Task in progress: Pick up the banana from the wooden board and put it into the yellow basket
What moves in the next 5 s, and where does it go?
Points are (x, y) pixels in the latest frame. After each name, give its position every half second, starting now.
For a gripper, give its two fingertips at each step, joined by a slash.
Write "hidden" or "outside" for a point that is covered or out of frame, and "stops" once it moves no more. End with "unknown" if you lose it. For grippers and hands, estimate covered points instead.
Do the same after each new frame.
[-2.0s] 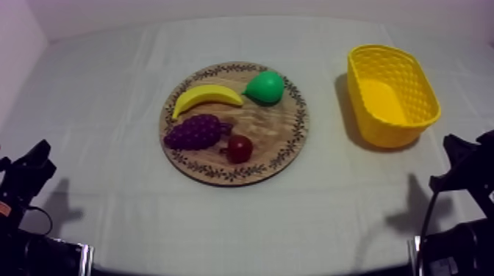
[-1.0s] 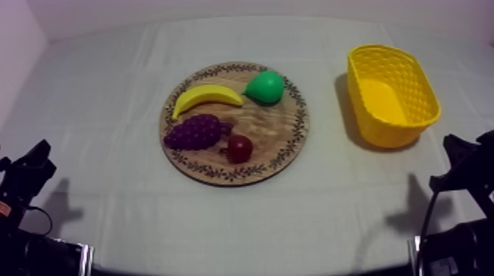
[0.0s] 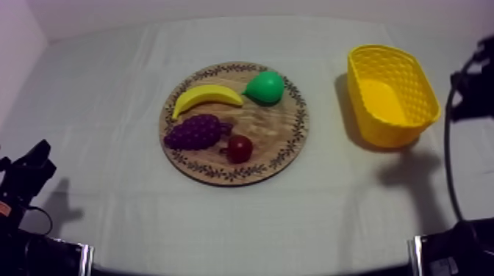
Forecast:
robot's right gripper: (452, 79)/(452, 78) (398, 4)/(398, 3) outside (272, 26)/(272, 25) (225, 57)/(225, 56) (208, 62)/(208, 58) (201, 54)/(203, 47) (204, 75)/(206, 64) (195, 86)/(206, 44) (197, 94)/(209, 48) (202, 108)/(213, 64)

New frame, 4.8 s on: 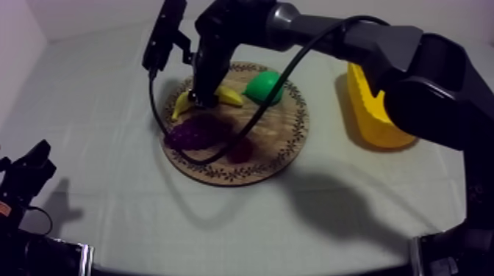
yellow banana: (207, 96) (207, 96) (206, 96) (205, 96) (205, 93) (231, 53) (264, 4) (388, 2) (401, 29) (396, 56) (392, 73)
robot's right gripper: (200, 104)/(211, 59) (206, 111)/(217, 69) (205, 115)/(216, 75) (203, 108)/(209, 84) (206, 97)/(210, 83) (209, 73)/(214, 58) (261, 6)/outside outside (396, 29)/(412, 26) (393, 67)/(409, 65) (388, 75)/(404, 75)

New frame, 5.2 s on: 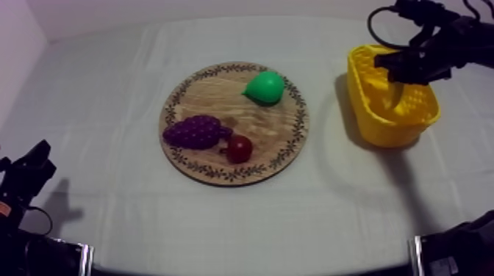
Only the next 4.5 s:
yellow banana: (391, 78) (388, 86) (387, 91) (384, 99) stops
robot's right gripper: (386, 78)/(401, 79) (384, 86)/(398, 86) (382, 89)/(400, 90) (384, 86)/(395, 86) (404, 80)/(405, 80) (431, 122)/(431, 122) (433, 145)/(433, 145) (441, 143)/(442, 143) (447, 140)/(447, 140) (446, 141)/(447, 140)

